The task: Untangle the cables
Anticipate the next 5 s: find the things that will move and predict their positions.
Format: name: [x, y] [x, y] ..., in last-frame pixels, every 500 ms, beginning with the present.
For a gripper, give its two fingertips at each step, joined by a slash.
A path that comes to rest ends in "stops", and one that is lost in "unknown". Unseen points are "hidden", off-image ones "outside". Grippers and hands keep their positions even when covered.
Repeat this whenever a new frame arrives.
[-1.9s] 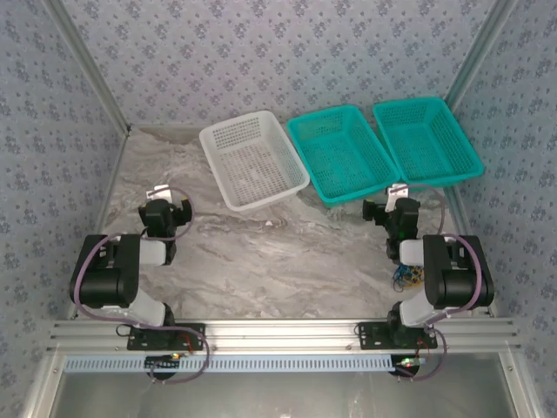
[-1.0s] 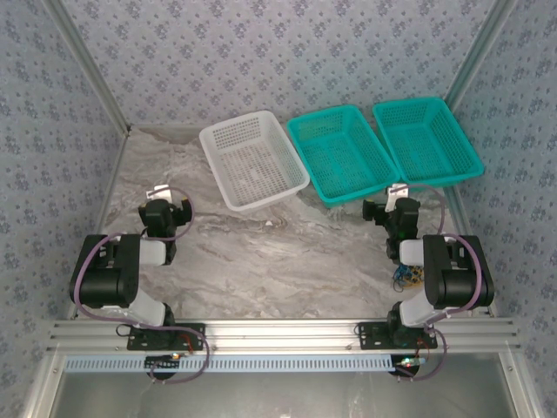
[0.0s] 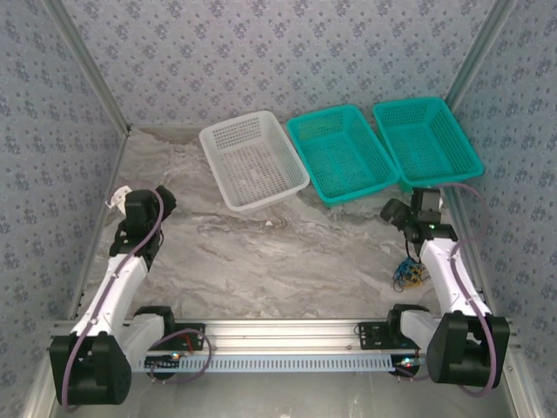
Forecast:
tangled cable bundle: [409, 274] [409, 274] [406, 274] [390, 270] [340, 247] [296, 238] [293, 237] [290, 236] [290, 235] [292, 233] [305, 234]
thin blue cable: [405, 272] [405, 272] [402, 271] [386, 266] [335, 243] [291, 235] [288, 235] [285, 234] [285, 233] [286, 231] [295, 229]
thin black cable: [407, 276] [407, 276] [404, 275] [388, 273] [339, 250] [296, 239] [294, 237] [292, 234] [292, 232] [293, 231] [305, 233]
thin yellow cable: [414, 277] [414, 277] [411, 278] [395, 274] [346, 254] [300, 239] [297, 239] [294, 238] [294, 237] [296, 235] [308, 236]
robot's left gripper: [137, 216]/[160, 193] [149, 227]/[170, 204] [154, 222]/[174, 199] [158, 222]/[180, 201] [178, 220]/[199, 203] [242, 223]/[264, 222] [264, 224]/[280, 217] [267, 226]/[279, 221] [269, 226]/[275, 223] [274, 222]/[274, 222] [274, 214]/[274, 214]
robot's right gripper: [391, 210]/[418, 229] [408, 240]/[430, 266] [401, 256]/[417, 276] [391, 258]/[393, 260] [341, 240]/[342, 241] [296, 233]/[297, 233] [293, 235]/[294, 235] [290, 234]/[291, 234] [290, 235]/[292, 234] [292, 233]/[293, 232] [307, 232]/[308, 231]

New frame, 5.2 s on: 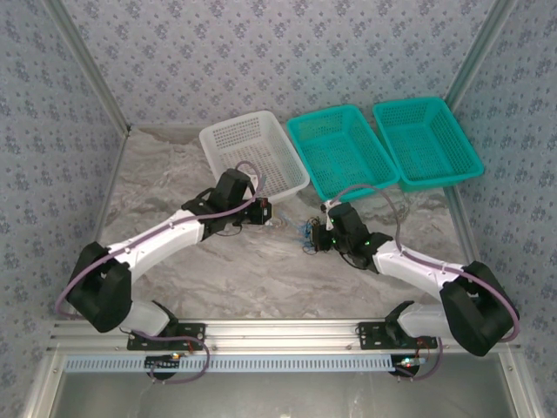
tangled cable bundle: [312, 235] [325, 237] [325, 238] [326, 239] [326, 239] [322, 238] [318, 238] [319, 239] [328, 243] [335, 245] [338, 245]
thin blue cable: [300, 228] [305, 228] [305, 228] [305, 227] [305, 227] [299, 222] [288, 212] [257, 195] [220, 182] [222, 181] [240, 178]
thin black cable: [312, 234] [322, 237] [323, 239] [324, 240] [324, 241] [320, 240] [316, 239] [317, 241] [325, 243] [331, 244] [333, 244]
thin yellow cable: [316, 237] [329, 239] [331, 240] [332, 241] [333, 241] hidden hidden hidden hidden hidden [338, 249]
robot's left gripper: [270, 210]/[270, 210] [262, 206]/[262, 206] [265, 206]/[265, 206] [271, 205]/[271, 205] [273, 204]/[273, 204] [273, 199]/[273, 199] [263, 191]/[263, 191] [231, 183]/[231, 183] [184, 176]/[184, 176] [197, 169]/[197, 169] [230, 154]/[230, 154]
robot's right gripper: [315, 232]/[316, 232] [330, 233]/[332, 233] [337, 233]/[353, 236] [299, 220]/[324, 214] [279, 218]/[297, 210] [276, 218]/[290, 213] [291, 220]/[299, 218] [306, 222]/[314, 220] [321, 230]/[332, 229] [313, 219]/[344, 220] [324, 203]/[354, 211]

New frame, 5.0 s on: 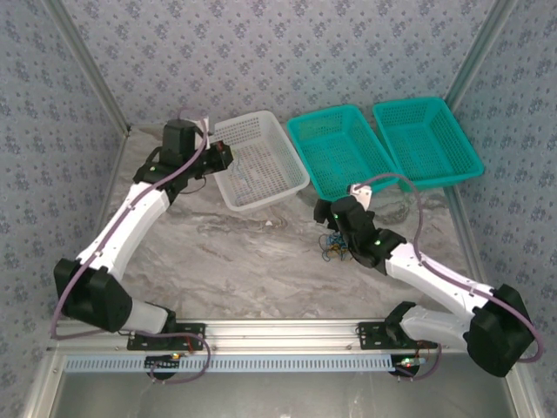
thin blue cable: [240, 178] [244, 182] [247, 186] [249, 188] [249, 188] [249, 188] [249, 188] [251, 186] [253, 184] [251, 187] [250, 190]
robot's left gripper: [230, 153]/[230, 153] [243, 155]/[245, 154] [230, 158]/[258, 154] [239, 163]/[265, 158] [233, 185]/[259, 183] [233, 191]/[250, 192] [243, 198]/[253, 199] [248, 197]/[248, 197] [235, 187]/[247, 186] [216, 198]/[238, 192] [219, 198]/[239, 191]
robot's right gripper: [324, 203]/[355, 211] [349, 209]/[380, 221] [353, 208]/[387, 216] [345, 210]/[378, 215] [338, 214]/[368, 222] [326, 213]/[354, 220] [313, 219]/[341, 224] [314, 219]/[342, 223] [264, 229]/[280, 225] [249, 217]/[259, 214] [242, 218]/[256, 213]

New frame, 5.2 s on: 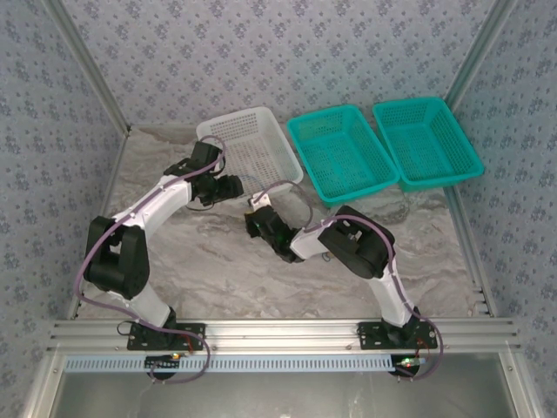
thin blue cable: [249, 192] [258, 199] [276, 179] [267, 167] [278, 129] [273, 129] [261, 141] [249, 153] stops
robot's left gripper: [219, 198]/[238, 191] [221, 196]/[235, 191] [219, 199]/[233, 194] [219, 198]/[234, 194] [220, 200]/[234, 196] [202, 193]/[225, 185] [186, 199]/[214, 186] [226, 201]/[253, 196] [280, 224]/[300, 224] [310, 237]/[325, 238] [321, 239]/[331, 240]
robot's right gripper: [249, 212]/[254, 210] [268, 219]/[268, 218] [292, 182]/[293, 182] [280, 143]/[280, 143] [303, 107]/[304, 106] [261, 106]/[262, 106] [252, 156]/[278, 147] [321, 201]/[353, 203] [337, 228]/[362, 239] [339, 242]/[358, 251] [342, 243]/[357, 251]

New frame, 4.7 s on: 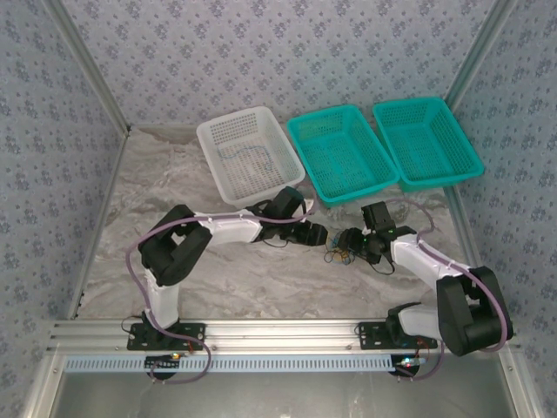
tangled cable bundle: [342, 248] [341, 248] [340, 248] [335, 244] [330, 242] [324, 241] [323, 240] [325, 239] [328, 240] [335, 239] [346, 244]
thin black cable: [338, 247] [336, 246] [335, 245] [331, 240] [327, 237] [323, 232] [316, 221] [305, 211] [281, 193] [253, 194] [229, 211]
thin yellow cable: [342, 253] [341, 252] [340, 252] [335, 248] [328, 247] [321, 245] [319, 244] [319, 241] [322, 241] [319, 237] [314, 238]
robot's left gripper: [313, 239]/[326, 240] [322, 241]/[332, 241] [323, 243]/[323, 243] [323, 229]/[323, 229] [321, 227]/[321, 227] [321, 226]/[321, 226] [310, 206]/[310, 206] [284, 187]/[284, 187] [250, 170]/[250, 170] [202, 170]/[202, 170] [166, 183]/[166, 183]
robot's right gripper: [342, 244]/[359, 252] [342, 243]/[357, 251] [342, 237]/[361, 247] [331, 224]/[346, 226] [327, 226]/[340, 226] [321, 236]/[333, 236] [322, 229]/[331, 230] [329, 229]/[339, 232] [334, 231]/[345, 235] [341, 233]/[353, 237] [357, 237]/[368, 242]

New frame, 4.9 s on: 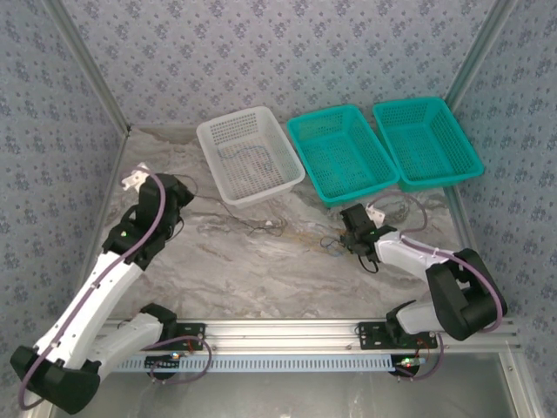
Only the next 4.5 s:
tangled cable bundle: [345, 244] [353, 245] [364, 250] [337, 250] [296, 253] [297, 256] [303, 248] stops
thin black cable: [231, 210] [221, 213] [180, 226] [183, 217] [184, 215] [182, 215] [162, 221] [119, 214] [137, 203] [192, 191]
thin yellow cable: [314, 238] [314, 239] [263, 236] [267, 243] [255, 231] [264, 226] [264, 225] [313, 235] [323, 241] [321, 243]
robot's left gripper: [175, 183]/[175, 183] [156, 189]/[156, 189] [112, 204]/[112, 204] [140, 191]/[140, 191] [146, 192]/[146, 192] [134, 196]/[134, 196] [70, 215]/[70, 215] [53, 216]/[53, 216] [85, 197]/[85, 197] [168, 165]/[168, 165]
robot's right gripper: [354, 236]/[365, 241] [363, 237]/[373, 243] [374, 241]/[383, 246] [326, 222]/[351, 224] [249, 234]/[268, 220] [279, 231]/[280, 231] [327, 230]/[327, 230] [353, 238]/[354, 238] [350, 234]/[360, 236] [293, 201]/[324, 195]

